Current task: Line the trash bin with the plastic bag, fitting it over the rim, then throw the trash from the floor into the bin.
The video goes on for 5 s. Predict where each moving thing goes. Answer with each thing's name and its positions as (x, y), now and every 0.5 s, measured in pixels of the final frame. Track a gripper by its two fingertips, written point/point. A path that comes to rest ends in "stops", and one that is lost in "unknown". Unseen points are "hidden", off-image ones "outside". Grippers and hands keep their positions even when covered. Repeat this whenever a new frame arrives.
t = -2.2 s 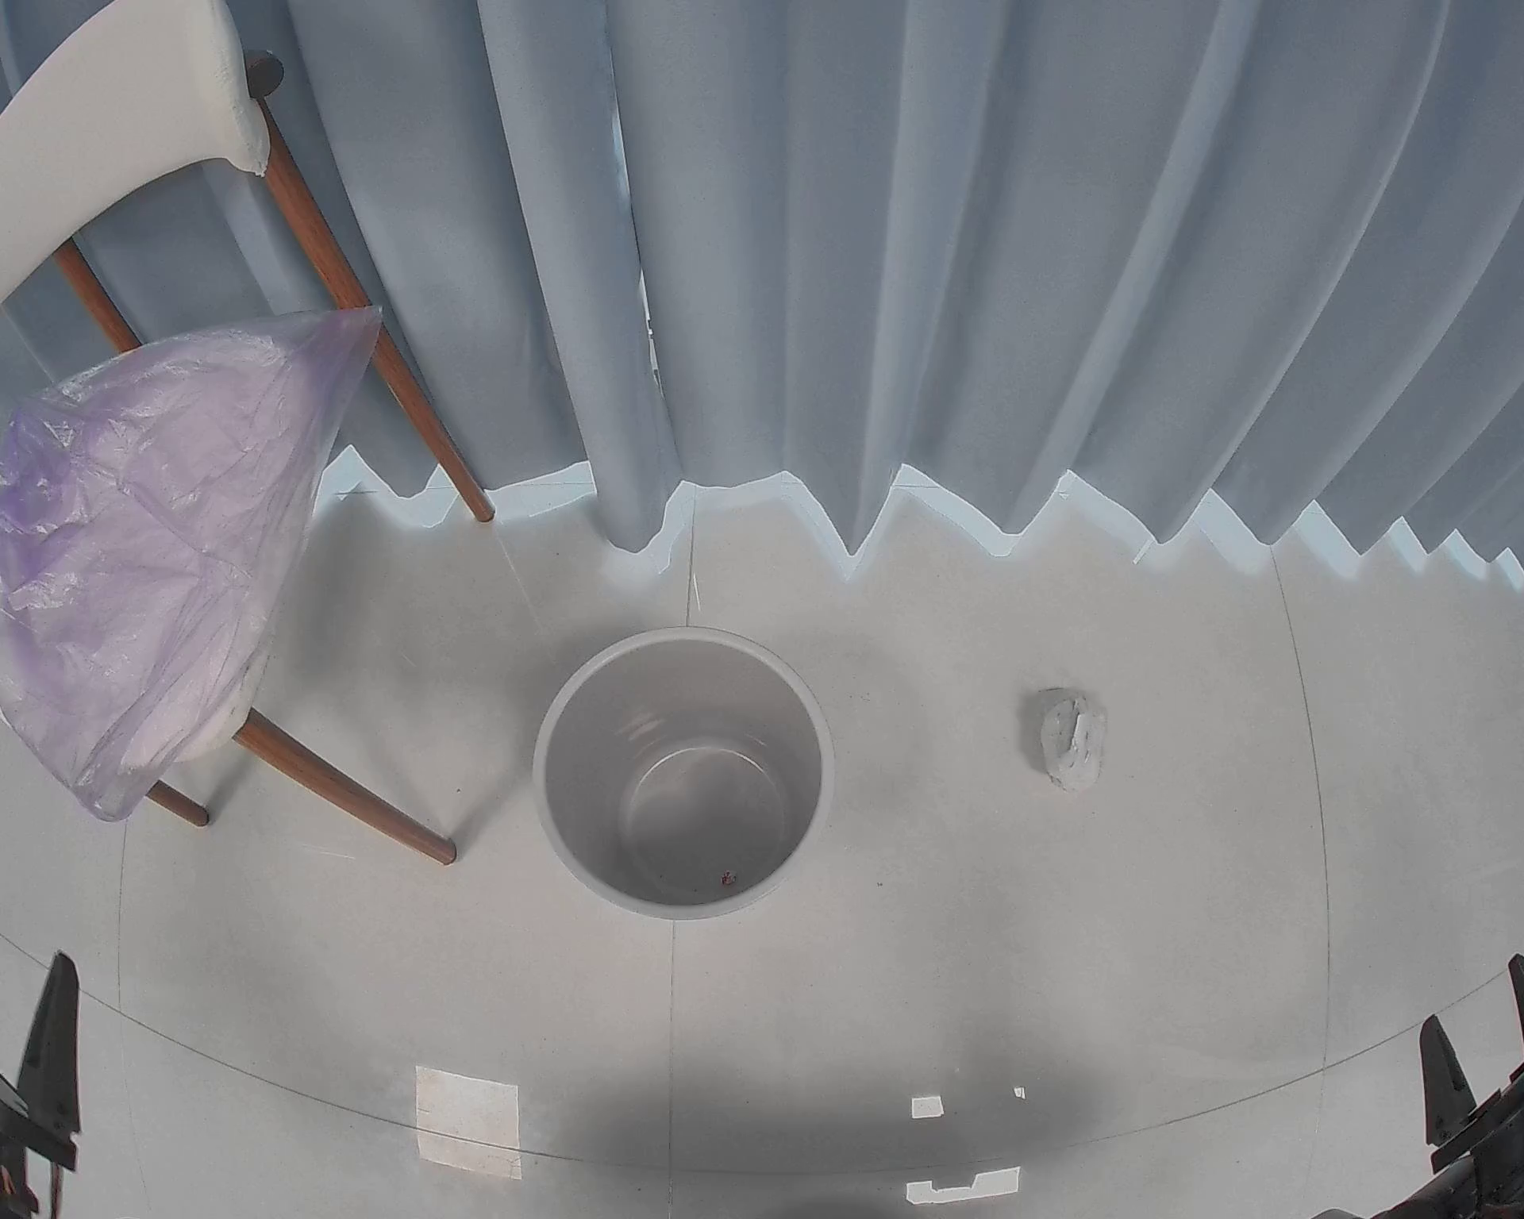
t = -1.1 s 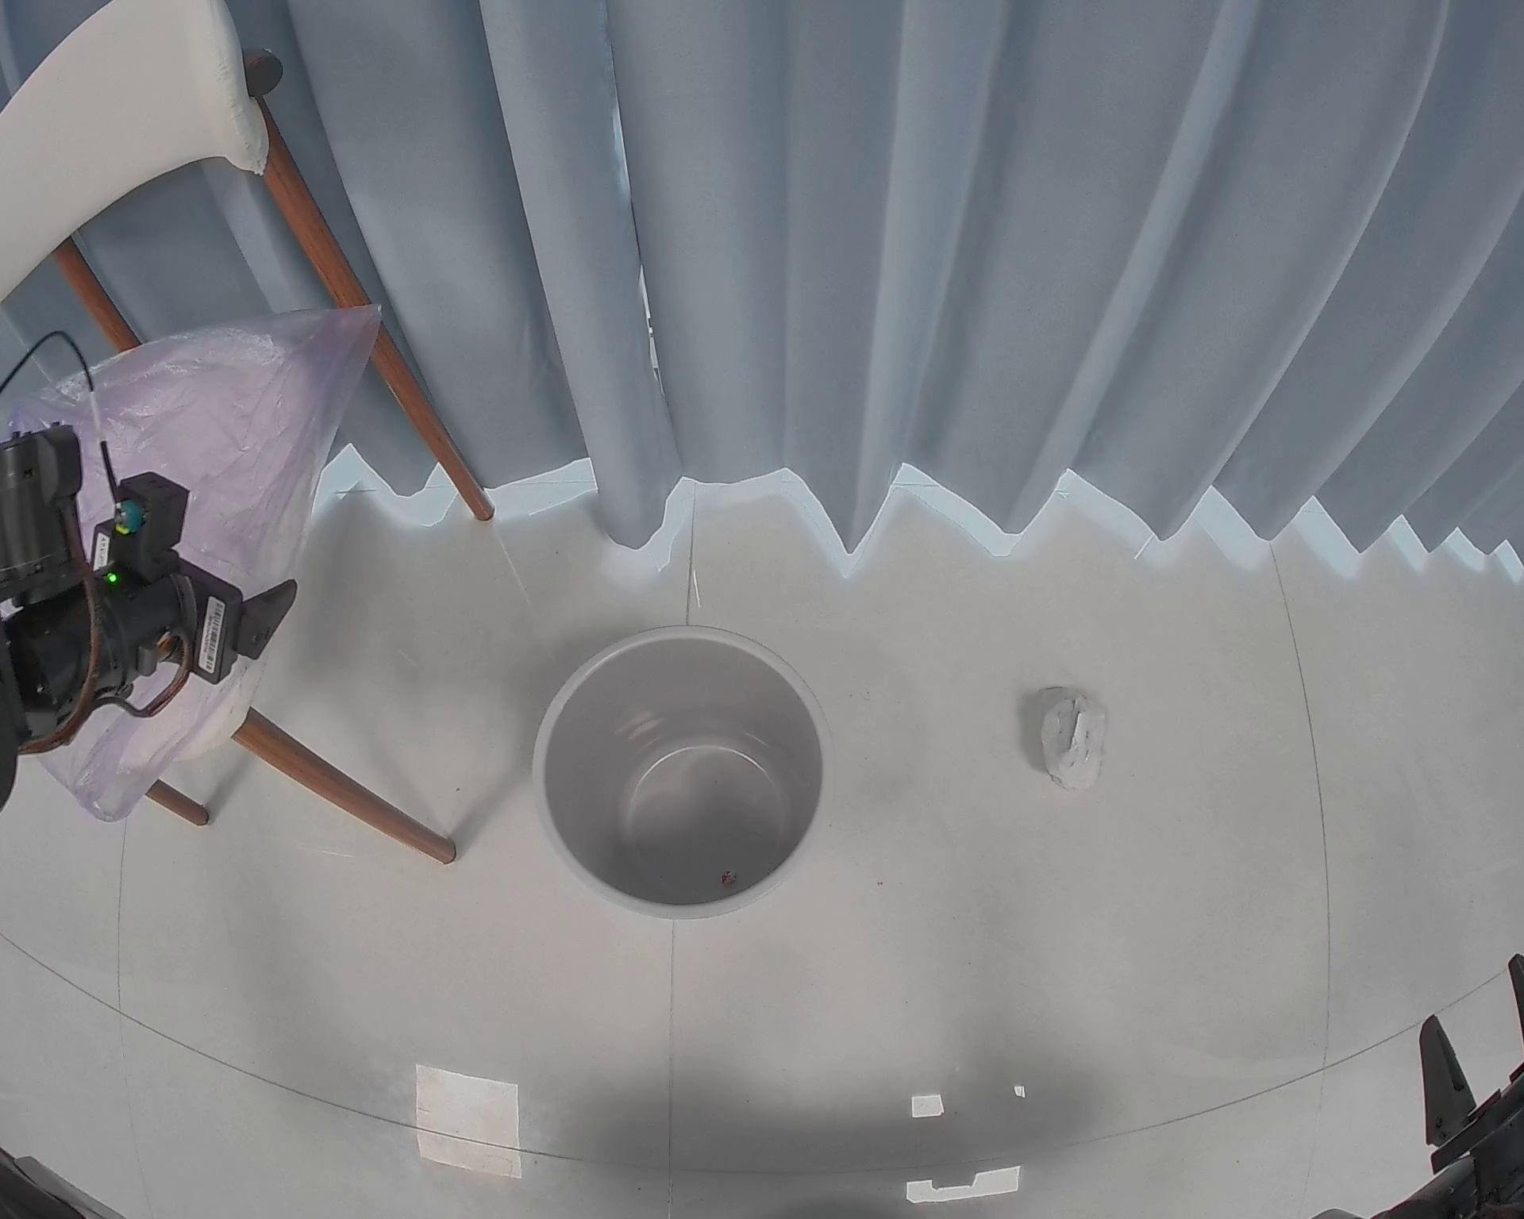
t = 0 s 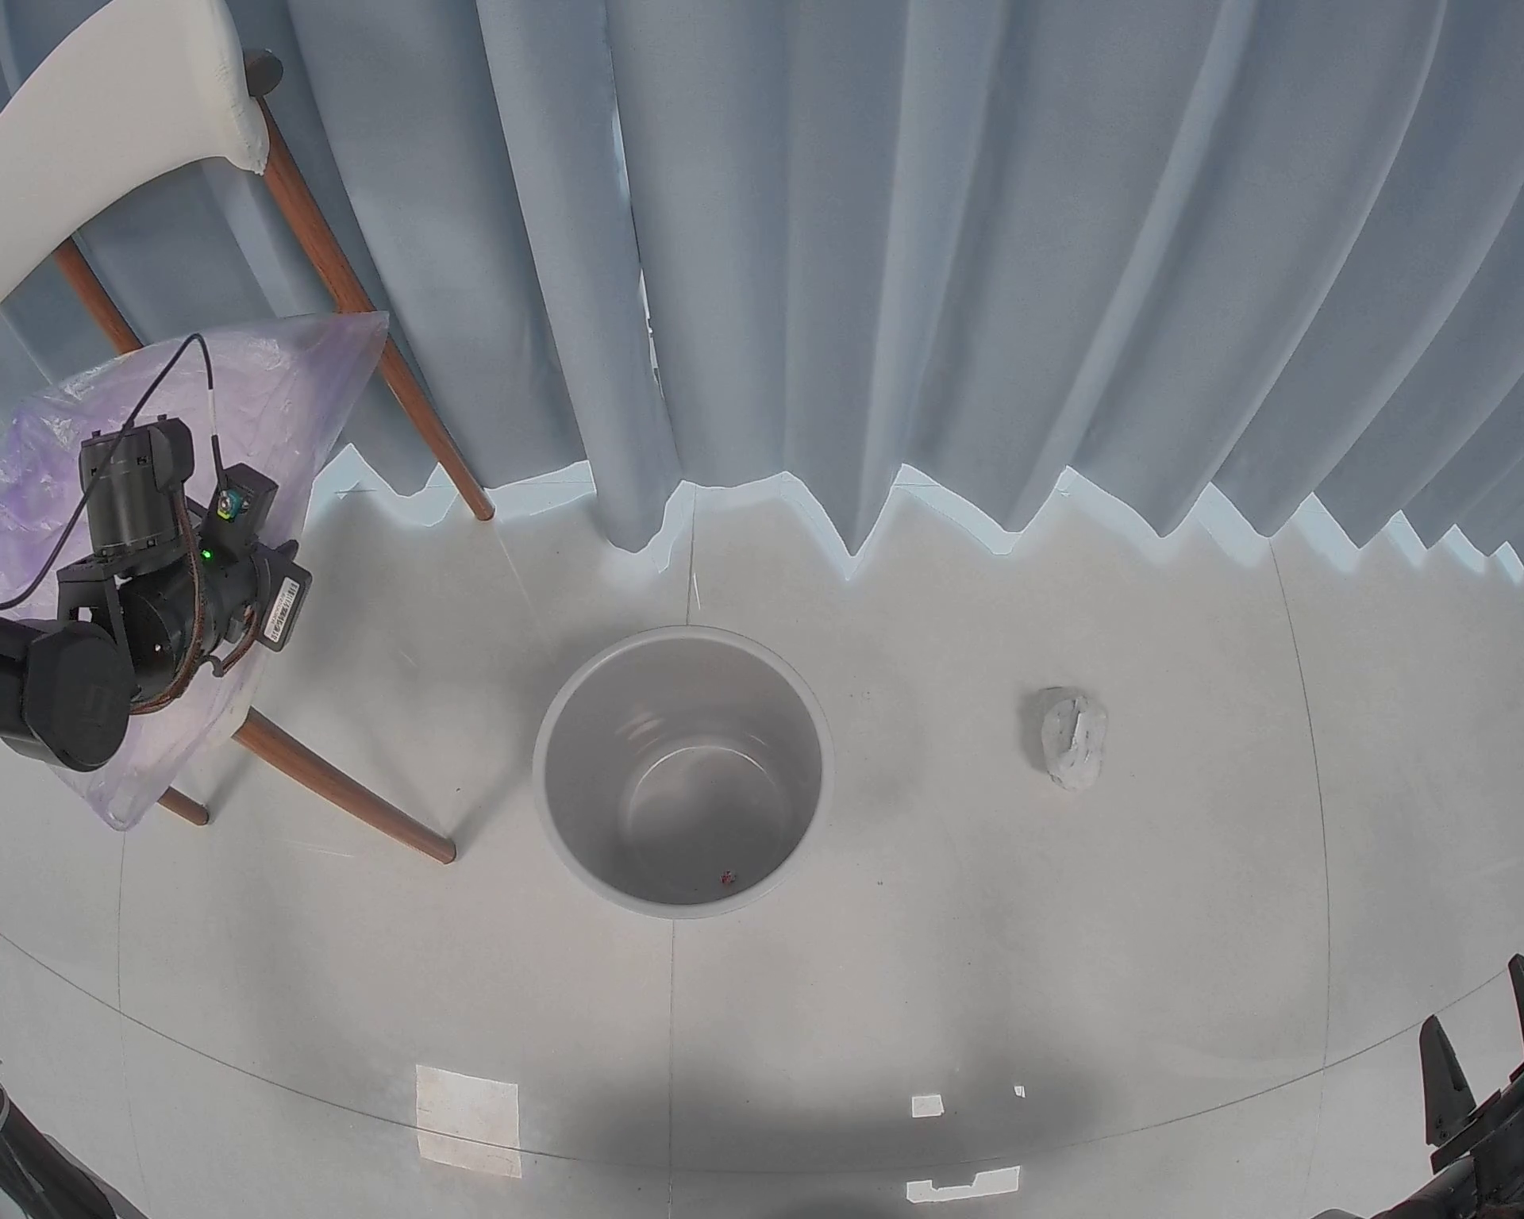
purple plastic bag: (155, 541) (170, 560) (248, 599) (420, 669) (593, 739) (650, 745) (631, 708) (623, 688) (634, 693) (644, 704) (657, 714)
robot's left gripper: (260, 533)/(288, 550) (251, 505)/(259, 509) (354, 528)/(361, 529) (584, 583)/(593, 582) (726, 719)/(736, 721) (662, 613)/(670, 614) (526, 519)/(533, 520) (592, 436)/(600, 437) (607, 548)/(615, 550) (607, 576)/(615, 578) (618, 617)/(627, 620)
robot's right gripper: (1432, 1023)/(1512, 968) (1432, 1023)/(1512, 968) (1432, 1023)/(1512, 968) (1432, 1023)/(1512, 968) (1432, 1022)/(1512, 968) (1432, 1022)/(1512, 968) (1432, 1022)/(1512, 968) (1431, 1023)/(1512, 968) (1507, 915)/outside (1396, 679)/(1449, 696) (1147, 582)/(1164, 592)

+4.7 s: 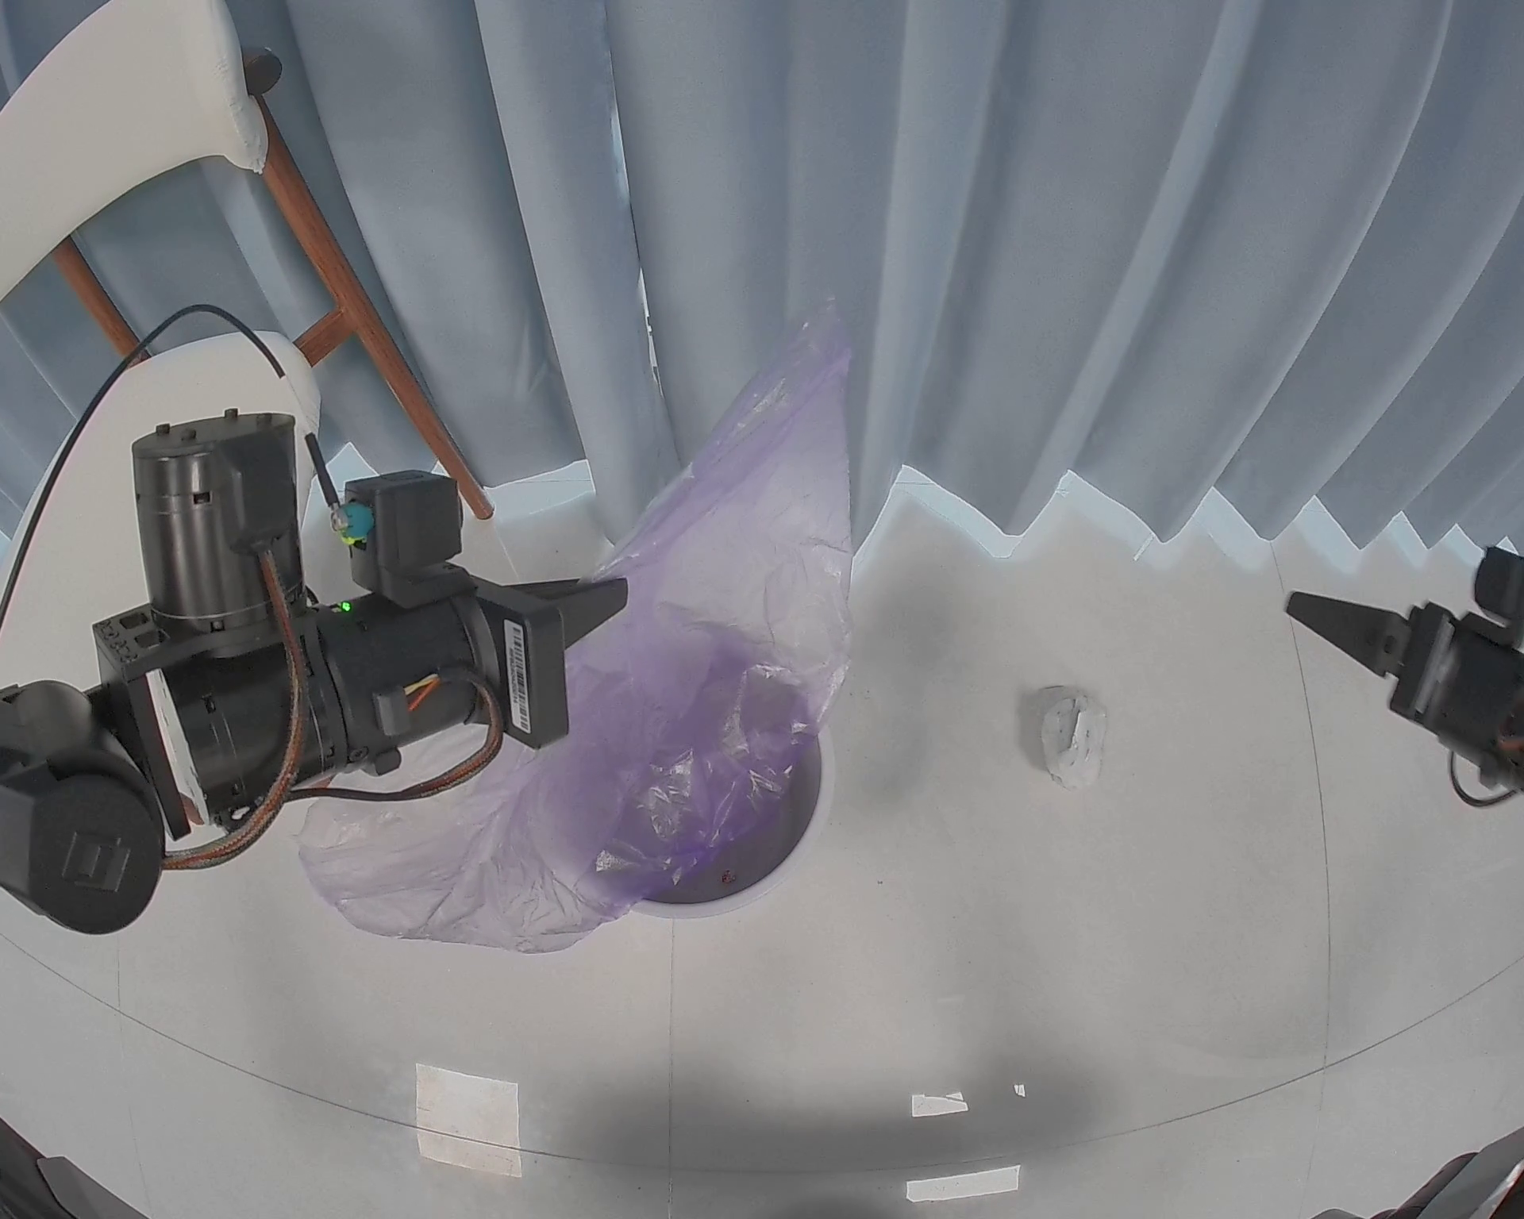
purple plastic bag: (648, 709) (664, 717) (674, 723) (650, 739) (641, 734) (639, 723) (638, 705) (648, 689) (671, 674) (708, 647) (699, 666)
robot's left gripper: (611, 590)/(620, 593) (625, 636)/(634, 639) (632, 664)/(641, 667) (624, 635)/(632, 638) (679, 558)/(687, 560) (675, 555)/(683, 557) (670, 517)/(678, 518) (696, 499)/(704, 500) (707, 506)/(715, 507) (667, 522)/(675, 523) (633, 602)/(640, 605)
robot's right gripper: (1294, 609)/(1357, 645) (1049, 576)/(1053, 578) (891, 557)/(896, 556) (724, 622)/(729, 619) (630, 735)/(635, 731) (811, 636)/(816, 634) (840, 747)/(846, 745) (592, 971)/(599, 967) (507, 877)/(514, 875) (659, 698)/(665, 698) (623, 740)/(629, 739)

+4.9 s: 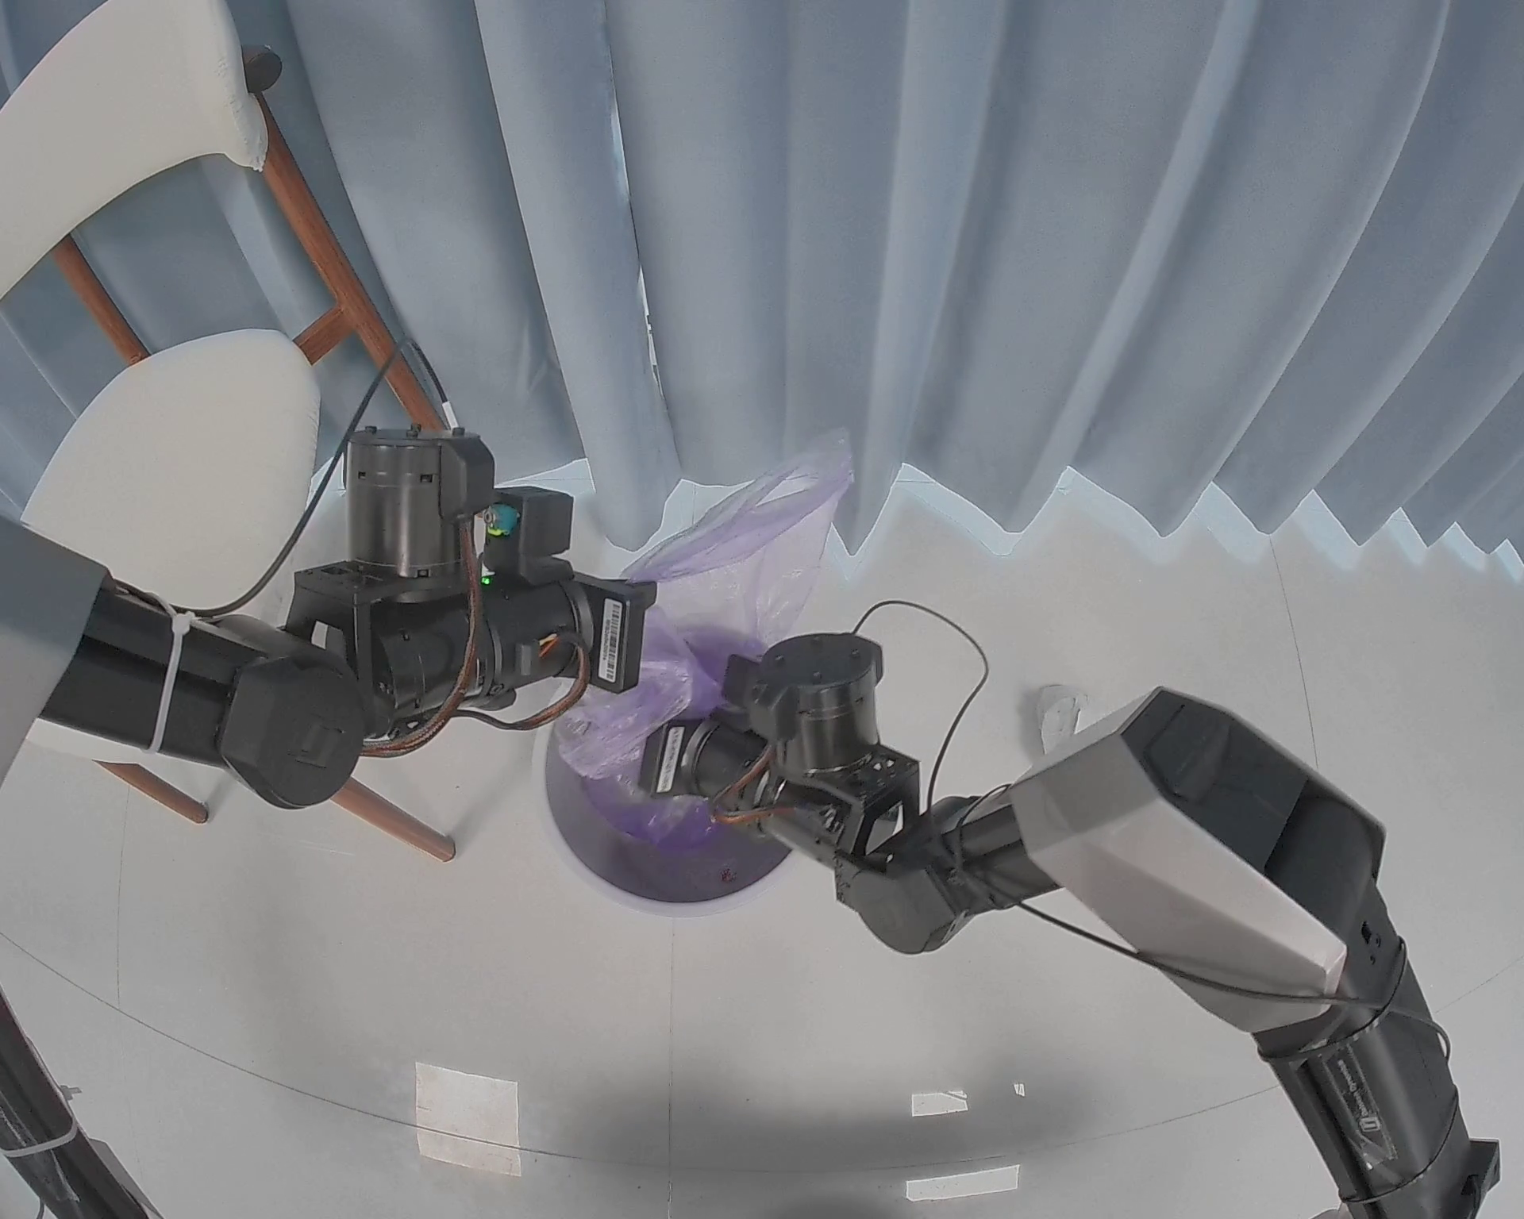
purple plastic bag: (700, 662) (692, 680) (686, 700) (686, 722) (689, 726) (691, 730) (695, 737) (703, 747) (727, 751) stops
robot's left gripper: (643, 590)/(651, 592) (613, 638)/(620, 640) (606, 663)/(612, 666) (615, 742)/(621, 745) (622, 757)/(629, 761) (620, 757)/(627, 760) (625, 758)/(631, 762) (634, 775)/(641, 778) (681, 780)/(688, 784) (623, 764)/(743, 809) (519, 850)/(641, 907)
robot's right gripper: (641, 712)/(648, 712) (555, 833)/(562, 833) (611, 992)/(618, 990) (857, 894)/(863, 895) (803, 597)/(873, 639) (767, 621)/(857, 668) (745, 626)/(836, 670) (788, 623)/(794, 626) (836, 626)/(841, 629) (847, 616)/(853, 618) (859, 611)/(864, 613)

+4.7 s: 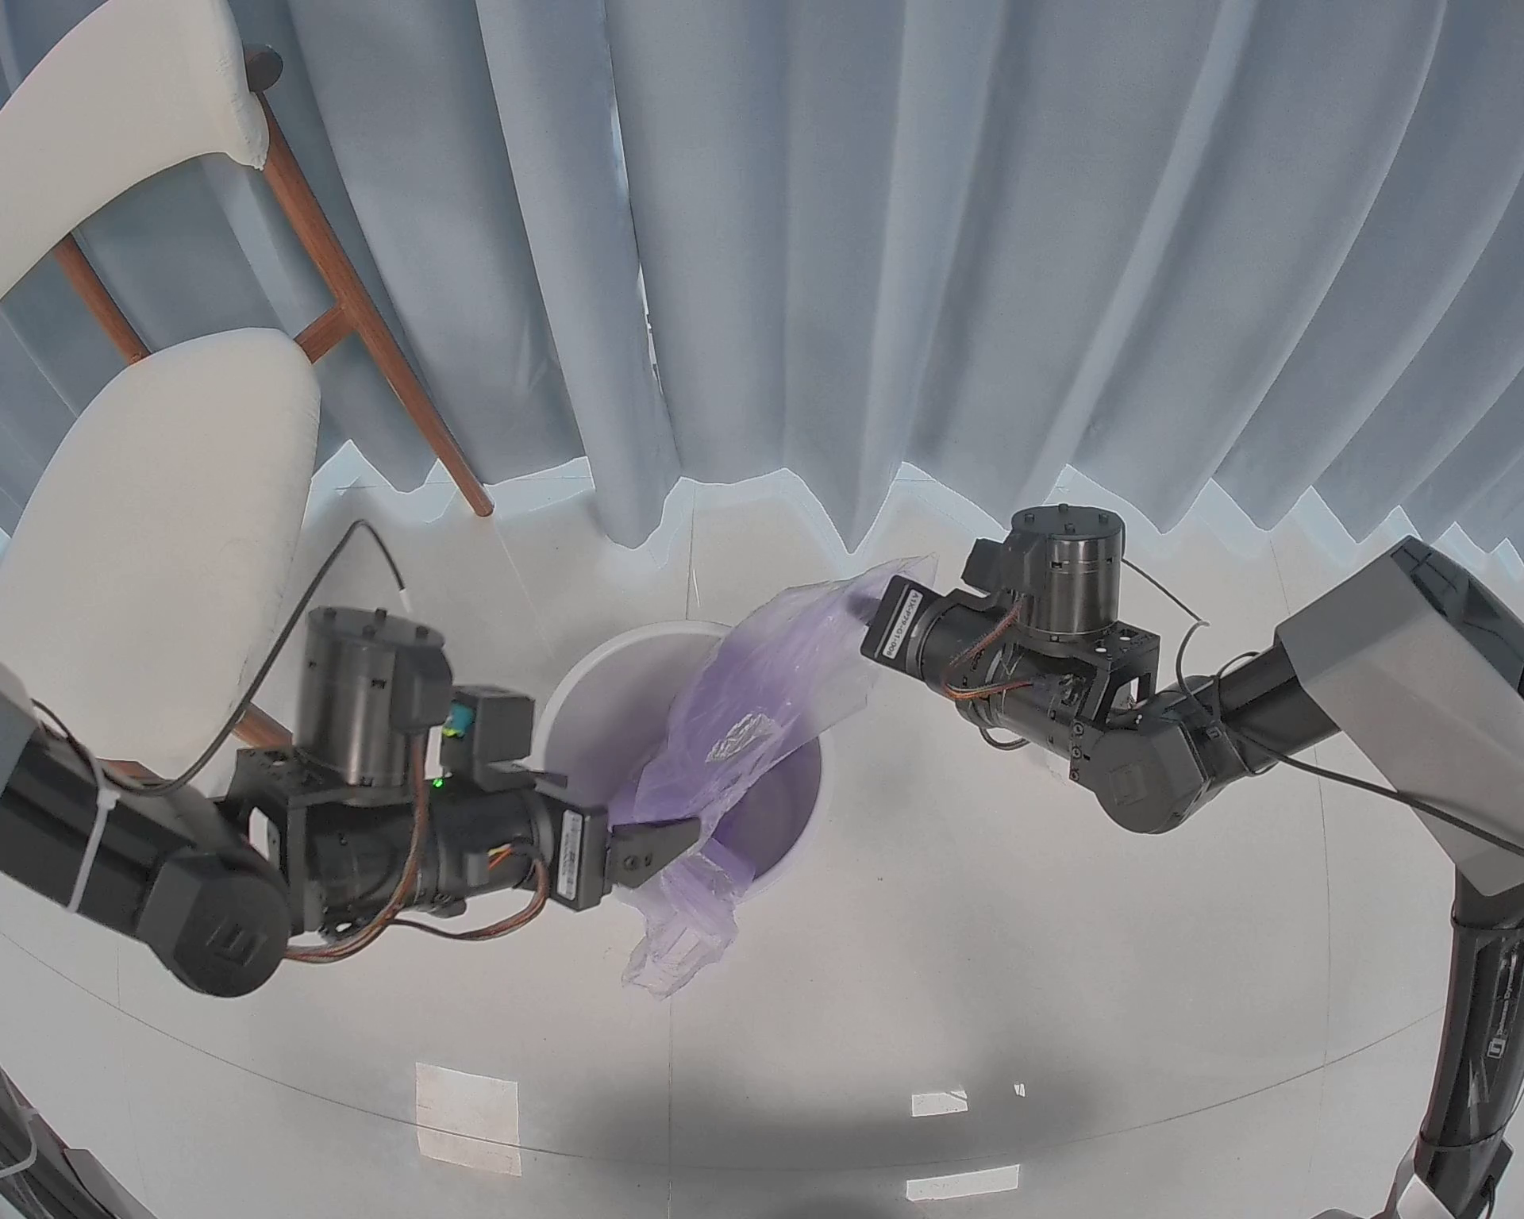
purple plastic bag: (738, 757) (737, 757) (735, 757) (732, 756) (725, 753) (719, 750) (712, 738) (710, 743) (714, 745) (714, 754) (714, 762)
robot's left gripper: (567, 783)/(692, 826) (527, 855)/(647, 921) (555, 829)/(668, 889) (545, 843)/(649, 914) (569, 801)/(675, 866) (569, 803)/(575, 805) (485, 723)/(490, 724) (496, 711)/(501, 712) (501, 722)/(506, 723) (496, 723)/(502, 724) (488, 737)/(494, 738)
robot's right gripper: (857, 611)/(862, 613) (859, 611)/(864, 613) (855, 610)/(861, 612) (855, 611)/(861, 613) (859, 610)/(865, 612) (858, 632)/(863, 634) (951, 670)/(955, 670) (923, 677)/(950, 674) (848, 870)/(931, 887) (723, 794)/(811, 830) (788, 881)/(794, 883)

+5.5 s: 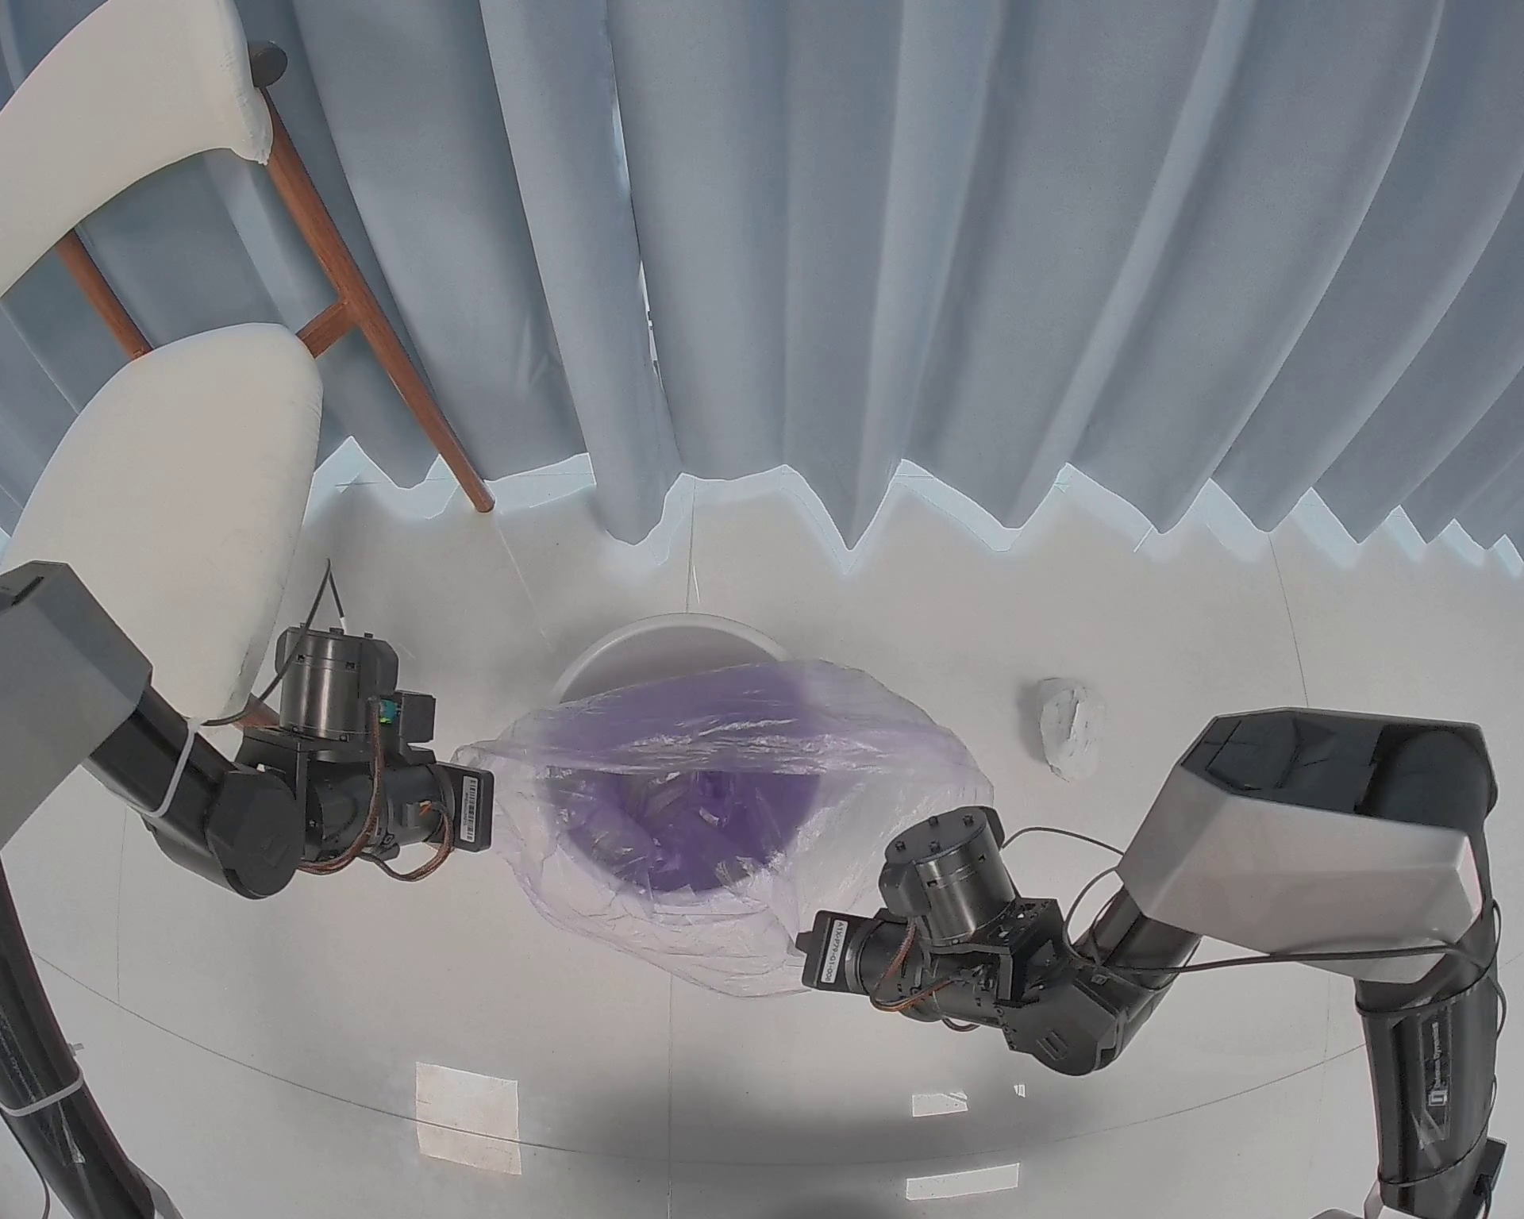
purple plastic bag: (724, 814) (731, 817) (730, 829) (724, 818) (713, 803) (704, 745) (694, 707) (692, 696) stops
robot's left gripper: (481, 787)/(487, 788) (489, 795)/(495, 796) (490, 772)/(495, 773) (455, 720)/(526, 731) (441, 688)/(546, 701) (454, 614)/(558, 620) (443, 629)/(541, 628) (445, 617)/(543, 614) (444, 606)/(541, 593) (458, 583)/(554, 556) (447, 625)/(541, 598)
robot's right gripper: (807, 943)/(813, 944) (789, 915)/(822, 921) (793, 997)/(899, 967) (818, 907)/(923, 875) (775, 755)/(879, 746) (797, 608)/(892, 618) (804, 553)/(892, 569) (783, 538)/(865, 570) (804, 540)/(885, 571) (812, 544)/(887, 581) (835, 568)/(906, 603)

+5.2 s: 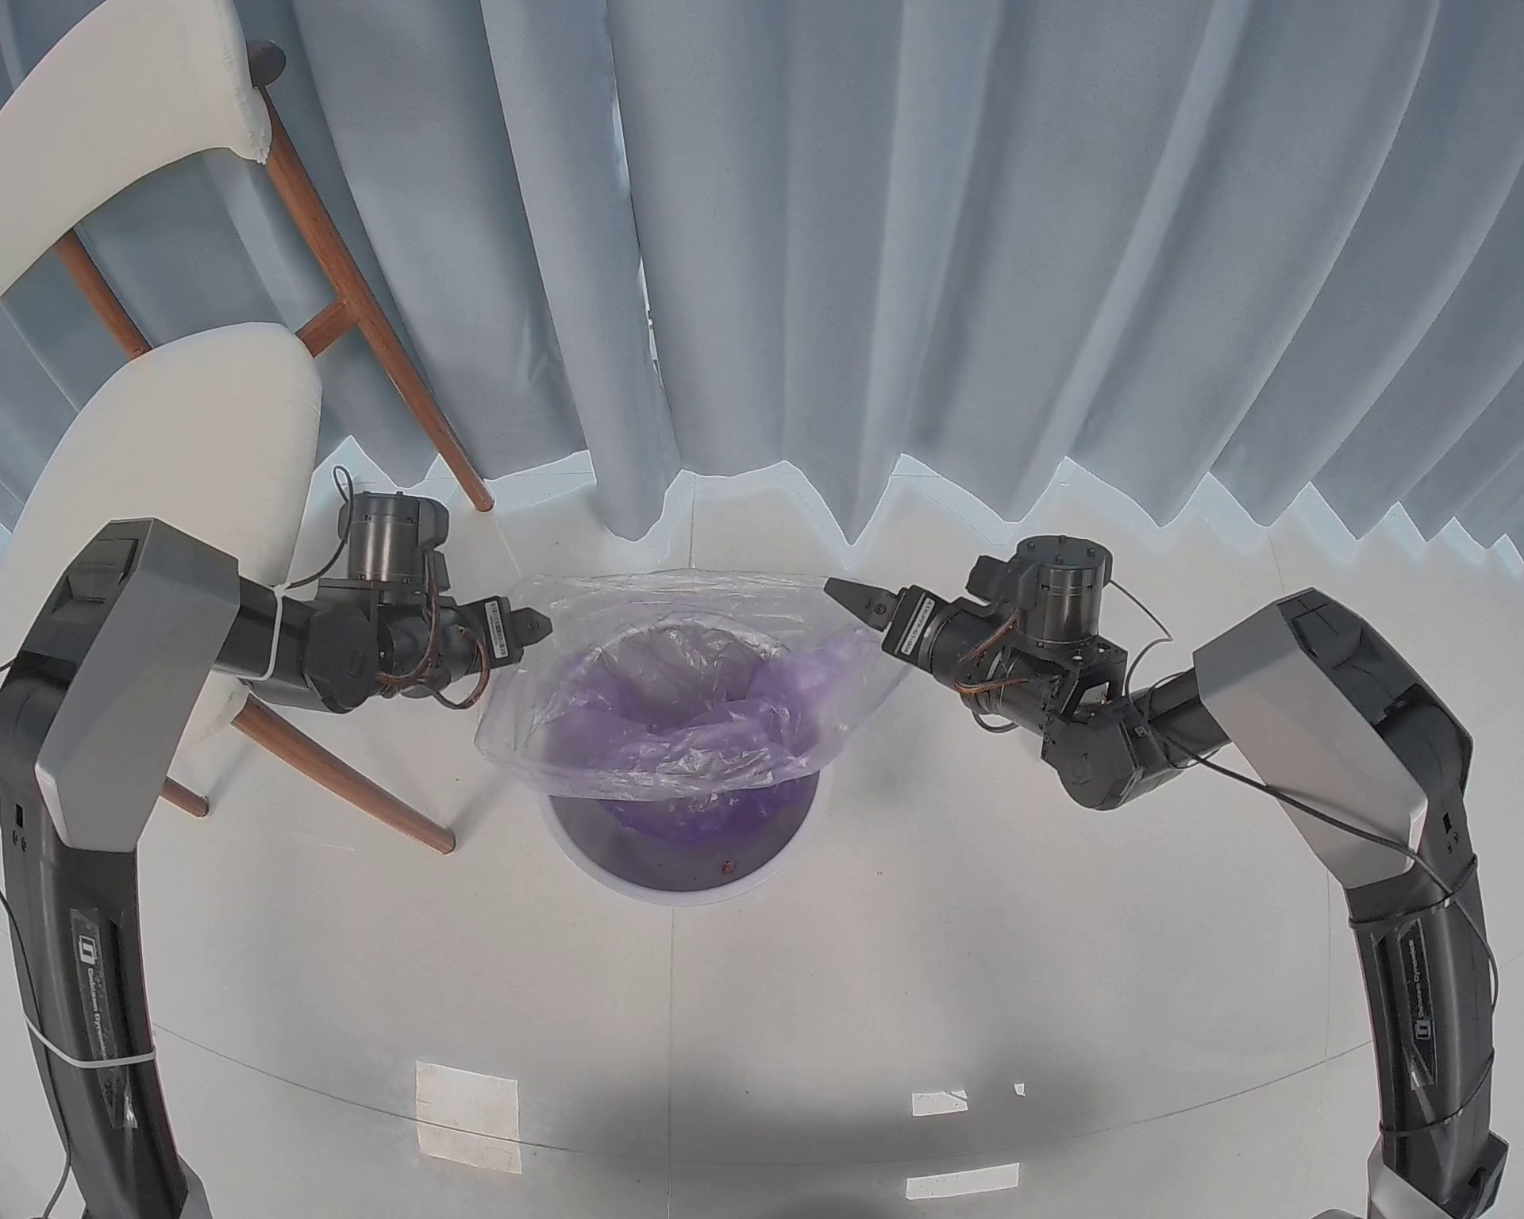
purple plastic bag: (691, 698) (685, 713) (681, 728) (681, 744) (685, 751) (687, 752) (689, 752) (690, 752) (692, 752) (697, 760) (700, 771)
robot's left gripper: (450, 654)/(544, 629) (440, 719)/(534, 698) (434, 757)/(529, 738) (423, 807)/(520, 791) (425, 871)/(525, 861) (410, 908)/(520, 897) (554, 905)/(622, 786) (669, 934)/(711, 796) (687, 898)/(717, 777) (716, 889)/(718, 882) (705, 960)/(708, 954)
robot's right gripper: (834, 592)/(905, 626) (832, 638)/(903, 671) (835, 654)/(906, 689) (846, 699)/(917, 730) (869, 770)/(942, 791) (923, 819)/(993, 836) (924, 737)/(975, 799) (861, 677)/(903, 758) (838, 695)/(880, 769) (852, 761)/(855, 765) (899, 864)/(903, 867)

